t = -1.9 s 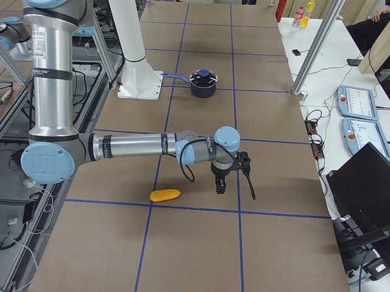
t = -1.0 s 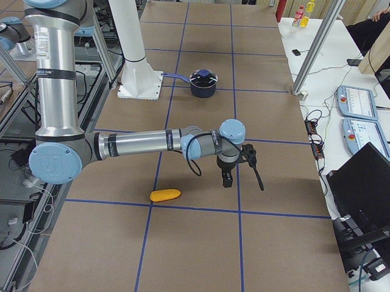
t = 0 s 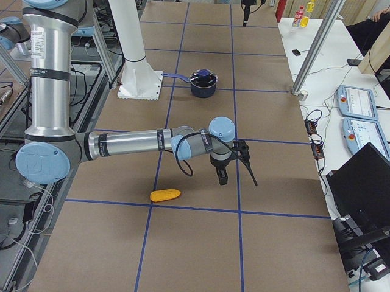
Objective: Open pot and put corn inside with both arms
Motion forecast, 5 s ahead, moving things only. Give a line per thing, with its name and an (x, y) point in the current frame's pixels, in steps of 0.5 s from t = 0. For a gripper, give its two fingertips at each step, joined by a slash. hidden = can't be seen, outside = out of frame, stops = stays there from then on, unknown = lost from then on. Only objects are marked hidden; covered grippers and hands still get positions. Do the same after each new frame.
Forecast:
robot's left gripper: (244, 20)/(243, 25) (239, 39)/(238, 46) (230, 52)/(228, 59) (223, 60)/(219, 67) (221, 61)/(217, 68) (216, 64)/(212, 71) (213, 64)/(208, 72) (208, 66)/(204, 74) stops
robot's right gripper: (217, 163)/(222, 181) (210, 168)/(214, 186) (195, 171)/(199, 189) (186, 174)/(190, 192) (181, 173)/(185, 190) (171, 180)/(175, 198) (166, 181)/(170, 199) (164, 181)/(168, 198) (161, 183)/(166, 200) (161, 186)/(166, 201) (160, 188)/(165, 201)

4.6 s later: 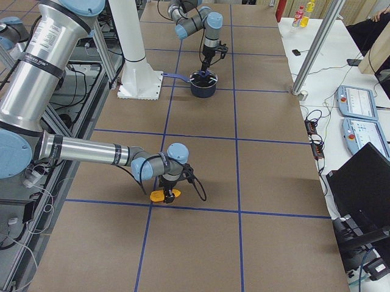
yellow corn cob: (165, 195) (165, 194) (164, 193) (165, 190) (167, 184) (174, 173) (185, 157) (192, 137) (198, 113) (205, 89) (206, 79)
glass lid with blue knob: (204, 77) (204, 77) (204, 77) (204, 77) (204, 77) (204, 76) (205, 74) (209, 67) (216, 56) (222, 45) (225, 39)
robot's left gripper: (207, 67)/(203, 75) (207, 67)/(203, 75) (207, 67)/(203, 75) (206, 68)/(201, 76) (205, 70)/(201, 76) (204, 71)/(201, 76) (204, 69)/(201, 75) (209, 63)/(205, 68) (217, 53)/(214, 57) (225, 42)/(221, 46) (228, 34)/(224, 38)
robot's right gripper: (161, 186)/(166, 201) (160, 188)/(165, 201) (161, 189)/(164, 198) (163, 187)/(166, 194) (164, 182)/(167, 189) (168, 171)/(170, 178) (178, 157)/(181, 164) (197, 131)/(200, 138) (203, 106)/(205, 112) (204, 84)/(207, 90) (204, 72)/(207, 78)

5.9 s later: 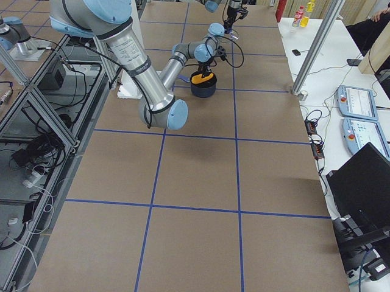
glass lid with blue knob: (227, 35) (227, 37) (227, 40) (225, 43) stops
robot's left gripper: (228, 28)/(224, 32) (227, 28)/(223, 32) (228, 32)/(224, 35) (227, 34)/(223, 37) (226, 37)/(222, 40) (227, 35)/(221, 38) (235, 21)/(230, 25) (238, 9)/(235, 13) (236, 3)/(233, 8) outside/(231, 3) outside/(229, 1)
robot's right gripper: (199, 71)/(202, 77) (198, 63)/(204, 74) (199, 61)/(204, 72) (199, 61)/(204, 72) (199, 62)/(204, 73) (201, 62)/(206, 73) (212, 67)/(217, 79) (227, 84)/(233, 96) (234, 112)/(241, 124) (234, 140)/(239, 155) (228, 156)/(231, 174)

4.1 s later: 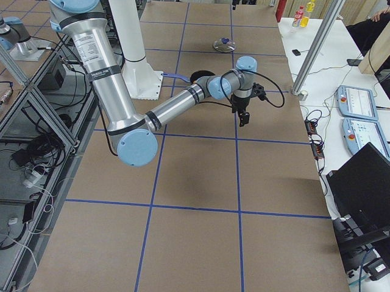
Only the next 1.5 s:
robot's left gripper: (236, 1)/(232, 6) outside/(230, 2) outside/(229, 1) outside/(228, 0)
robot's right gripper: (234, 121)/(241, 134) (232, 146)/(237, 162) (226, 159)/(228, 177) (223, 163)/(224, 182)

